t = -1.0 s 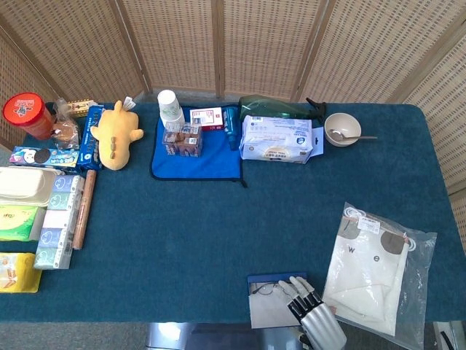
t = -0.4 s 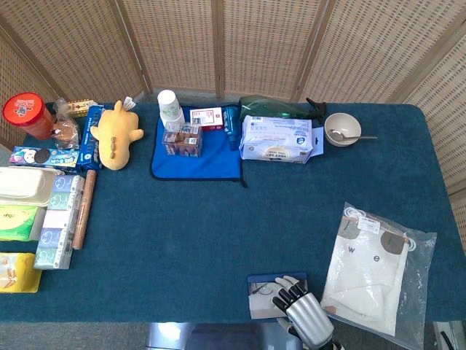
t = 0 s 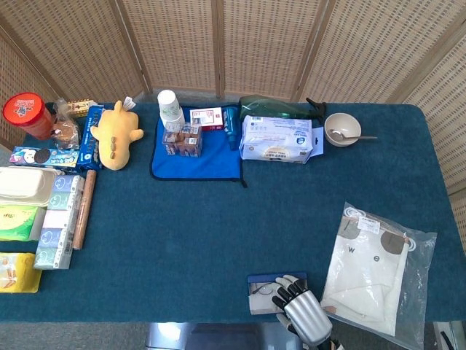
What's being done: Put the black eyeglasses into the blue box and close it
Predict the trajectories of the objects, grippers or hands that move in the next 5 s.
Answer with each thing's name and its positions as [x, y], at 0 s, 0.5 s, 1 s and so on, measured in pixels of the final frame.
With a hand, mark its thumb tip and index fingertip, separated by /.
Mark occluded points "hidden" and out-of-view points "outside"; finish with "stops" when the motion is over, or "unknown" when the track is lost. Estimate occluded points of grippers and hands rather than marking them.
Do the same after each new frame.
blue glasses box: [277, 293] [277, 292] [275, 289] [270, 279] [267, 272] [267, 271] stops
black eyeglasses: [276, 288] [276, 287] [273, 284] [269, 278] [267, 273] hidden hidden hidden hidden hidden hidden
right robot hand: [277, 314]/[267, 286] [277, 313]/[267, 286] [272, 307]/[267, 282] [267, 293]/[260, 271] [266, 281]/[258, 258] [265, 270]/[257, 255] [267, 264]/[256, 250] [265, 273]/[250, 250] [269, 284]/[249, 250] [271, 287]/[251, 249] [270, 281]/[253, 255]

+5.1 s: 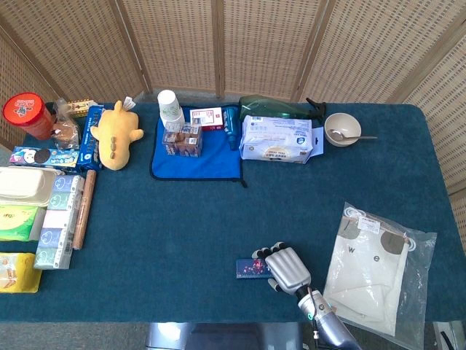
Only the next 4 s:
blue glasses box: [264, 268] [263, 249] [265, 228] [268, 218] stops
right robot hand: [269, 280]/[253, 257] [268, 262]/[254, 236] [268, 239]/[256, 214] [272, 229]/[258, 201] [275, 230]/[260, 189] [315, 233]/[305, 198] [370, 255]/[370, 226] [394, 273]/[395, 246] [395, 276]/[397, 248]
left robot hand: outside outside outside outside [13, 257]/[0, 219] [16, 258]/[0, 218] [26, 261]/[8, 222] [32, 270]/[16, 231] [30, 276]/[14, 234]

